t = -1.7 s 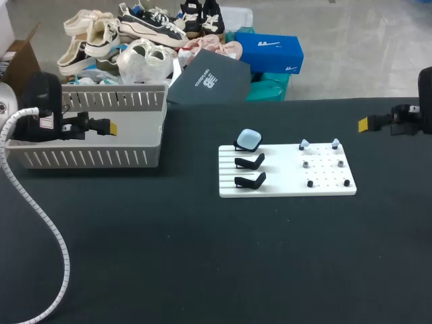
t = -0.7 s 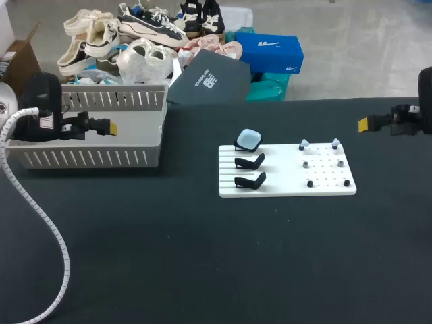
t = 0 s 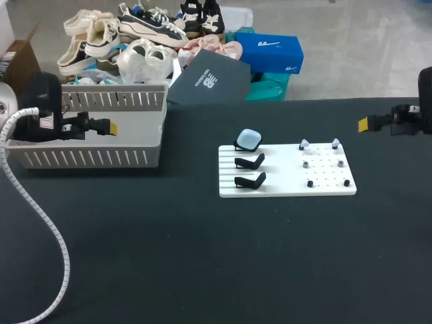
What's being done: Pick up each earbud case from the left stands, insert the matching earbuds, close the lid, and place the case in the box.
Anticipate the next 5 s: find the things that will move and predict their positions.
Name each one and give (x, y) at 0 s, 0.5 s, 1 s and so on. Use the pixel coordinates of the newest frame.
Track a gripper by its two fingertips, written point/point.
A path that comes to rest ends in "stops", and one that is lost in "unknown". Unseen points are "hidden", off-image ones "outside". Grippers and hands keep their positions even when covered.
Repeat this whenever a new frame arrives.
robot's left gripper: (85, 136)/(116, 132) (90, 132)/(121, 131) (117, 101)/(140, 116) (155, 102)/(163, 129) (187, 112)/(188, 138) (213, 126)/(213, 149) (223, 131)/(225, 146) (231, 134)/(233, 145) (238, 133)/(240, 144) (242, 136)/(244, 146) (244, 136)/(246, 146)

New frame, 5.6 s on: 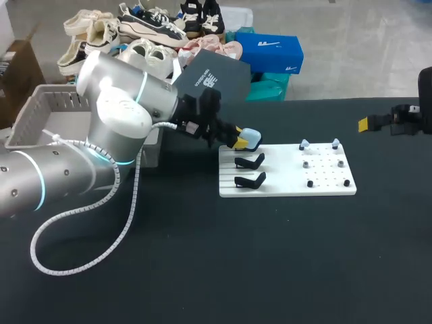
light blue earbud case: (249, 138) (243, 139) (238, 139) (236, 140) (240, 143) (250, 146) (262, 149) (265, 151) stops
robot's left gripper: (245, 139)/(246, 145) (239, 126)/(239, 133) (231, 129)/(229, 136) (231, 143)/(230, 151) (230, 144)/(230, 152) (252, 145)/(251, 154) (262, 149)/(262, 157) (262, 151)/(262, 160) stops
robot's right gripper: (362, 128)/(391, 131) (362, 128)/(391, 131) (362, 128)/(391, 131) (362, 128)/(391, 131) (362, 128)/(391, 131) (362, 128)/(391, 131) (351, 132)/(380, 129) (327, 145)/(353, 137) (309, 160)/(335, 151) (280, 167)/(306, 157) (271, 167)/(297, 158)

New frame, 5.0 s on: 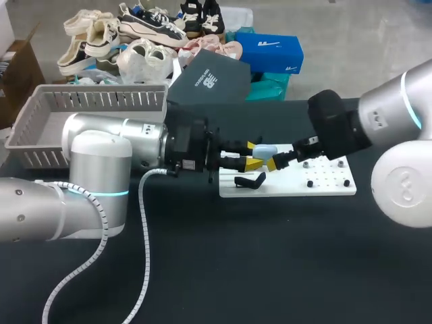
robot's right gripper: (271, 167)/(297, 158) (269, 164)/(296, 156) (267, 162)/(295, 154) (270, 160)/(298, 152) (270, 161)/(298, 153) (269, 160)/(298, 151) (270, 147)/(298, 137) (308, 134)/(336, 115) (323, 142)/(355, 122) (327, 148)/(350, 133) (331, 148)/(346, 140)

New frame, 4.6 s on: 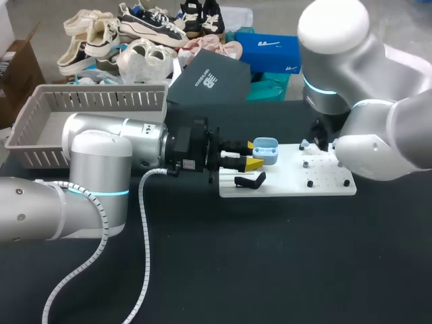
light blue earbud: (335, 143) hidden hidden hidden hidden hidden hidden hidden hidden hidden (279, 150)
robot's right gripper: (328, 147)/(348, 135) (331, 148)/(345, 140) (331, 147)/(343, 140) (334, 147)/(344, 142) (335, 146)/(341, 143) (336, 137)/(341, 134) (321, 120)/(327, 116) (291, 129)/(297, 125) (275, 152)/(281, 148) (273, 152)/(279, 148) (279, 155)/(286, 153)

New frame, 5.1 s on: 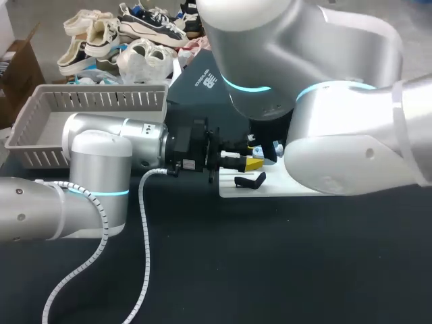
light blue earbud: (279, 150) (279, 149) (279, 150) (277, 145) (277, 145) (273, 143) (271, 142) (268, 144) (270, 144) (270, 145) (271, 149)
robot's right gripper: (278, 158)/(286, 156) (280, 156)/(287, 155) (278, 156)/(286, 156) (276, 149)/(283, 150) (275, 150)/(283, 151) (273, 145)/(280, 146) (271, 144)/(277, 145) (268, 145)/(275, 146) (271, 148)/(278, 149) (270, 150)/(277, 151) (265, 149)/(279, 151)

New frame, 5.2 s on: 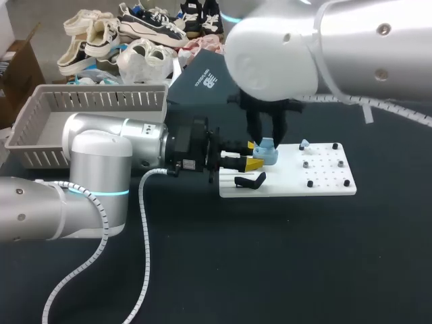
light blue earbud: (304, 144) (304, 144) (304, 144) (304, 144) (304, 144) (304, 144) (304, 144) (304, 144) (309, 139) (314, 132) (319, 126)
robot's right gripper: (264, 143)/(278, 146) (280, 114)/(309, 120) (306, 116)/(327, 121) (304, 132)/(324, 140) (305, 141)/(321, 147) (305, 141)/(320, 147) (301, 142)/(314, 147) (302, 143)/(312, 147) (303, 145)/(310, 148) (304, 141)/(310, 143) (318, 128)/(324, 130)

